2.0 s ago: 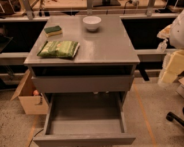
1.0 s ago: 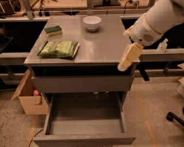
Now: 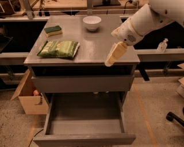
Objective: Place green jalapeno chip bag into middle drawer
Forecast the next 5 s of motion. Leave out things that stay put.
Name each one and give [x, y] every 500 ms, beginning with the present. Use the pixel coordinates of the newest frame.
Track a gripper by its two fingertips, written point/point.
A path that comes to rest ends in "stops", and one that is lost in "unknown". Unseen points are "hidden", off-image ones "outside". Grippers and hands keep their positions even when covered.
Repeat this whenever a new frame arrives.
green jalapeno chip bag: [59, 49] [59, 49] [59, 49] [59, 49] [59, 49] [59, 49] [57, 49] [57, 48] [58, 47] [64, 47] [67, 50]
robot gripper with yellow fingers: [108, 65]/[112, 34] [96, 61]/[101, 32] [83, 58]/[89, 30] [72, 58]/[79, 32] [65, 57]/[72, 35] [63, 58]/[70, 38] [62, 58]/[68, 41] [63, 53]/[65, 44] [63, 48]/[64, 44] [70, 48]/[70, 45] [73, 51]/[74, 48]

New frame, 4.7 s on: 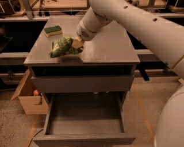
green jalapeno chip bag: [66, 47] [68, 51] [69, 55] [71, 60] [72, 69] [74, 79] [75, 85] [78, 94] [84, 103] [87, 110] [88, 111]
robot gripper with yellow fingers: [72, 49]/[72, 45] [74, 52]/[75, 49] [76, 56]/[77, 53] [78, 61]/[79, 58] [79, 71]/[80, 67] [81, 81]/[82, 78] [82, 87]/[83, 84] [85, 96]/[86, 93] [89, 105]/[90, 102] [92, 112]/[93, 109] [92, 114]/[93, 111]

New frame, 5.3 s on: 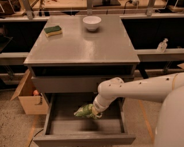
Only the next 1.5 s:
green jalapeno chip bag: [88, 111] [92, 117] [96, 122] [99, 125]
robot gripper with yellow fingers: [92, 114]/[92, 111] [91, 116]/[93, 109] [90, 117]/[93, 107] [89, 118]/[94, 106]

